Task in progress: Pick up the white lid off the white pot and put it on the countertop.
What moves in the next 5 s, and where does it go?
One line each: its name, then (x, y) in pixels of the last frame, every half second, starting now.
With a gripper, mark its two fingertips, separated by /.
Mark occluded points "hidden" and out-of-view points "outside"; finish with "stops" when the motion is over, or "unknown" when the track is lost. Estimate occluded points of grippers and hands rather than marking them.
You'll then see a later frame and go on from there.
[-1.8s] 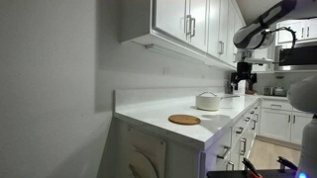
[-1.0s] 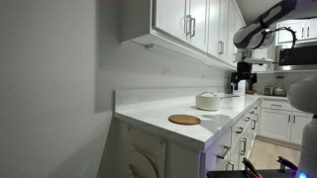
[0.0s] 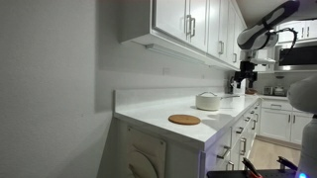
gripper: (249, 88)/(239, 88) (245, 87)/(240, 87) (240, 84)/(241, 85) (230, 83)/(237, 84) (218, 85)/(225, 86) (213, 86)/(219, 88) (212, 88)/(217, 89) (209, 91)/(215, 91) (209, 93)/(214, 93) (209, 95)/(214, 95) (210, 96)/(211, 96)

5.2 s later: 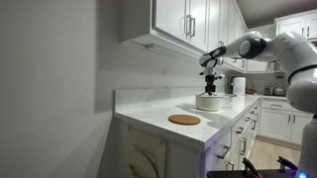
white pot lid: (208, 95) (208, 95) (208, 92) (206, 89) (206, 86) (205, 81) (207, 80) (210, 84) (214, 88) (216, 93) (216, 99)
gripper: (210, 97)/(211, 97) (210, 97)/(210, 97) (208, 93)/(208, 93) (206, 89)/(206, 89) (205, 87)/(205, 87) (206, 82)/(206, 82) (208, 82)/(208, 82) (212, 85)/(212, 85) (215, 89)/(215, 89) (216, 95)/(216, 95) (215, 101)/(215, 101)

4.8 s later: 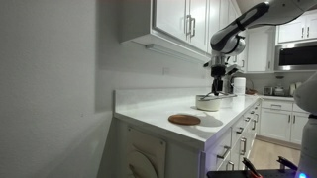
white pot lid: (216, 97) (215, 103) (215, 107) (212, 108) (201, 109) (189, 112) (184, 113) (181, 113) (181, 114) stops
gripper: (216, 98)/(216, 98) (215, 104)/(215, 104) (214, 109)/(214, 109) (211, 110)/(211, 110) (200, 110)/(200, 110) (187, 113)/(187, 113) (181, 113)/(181, 113) (180, 114)/(180, 114) (180, 116)/(180, 116) (183, 115)/(183, 115) (183, 110)/(182, 111)

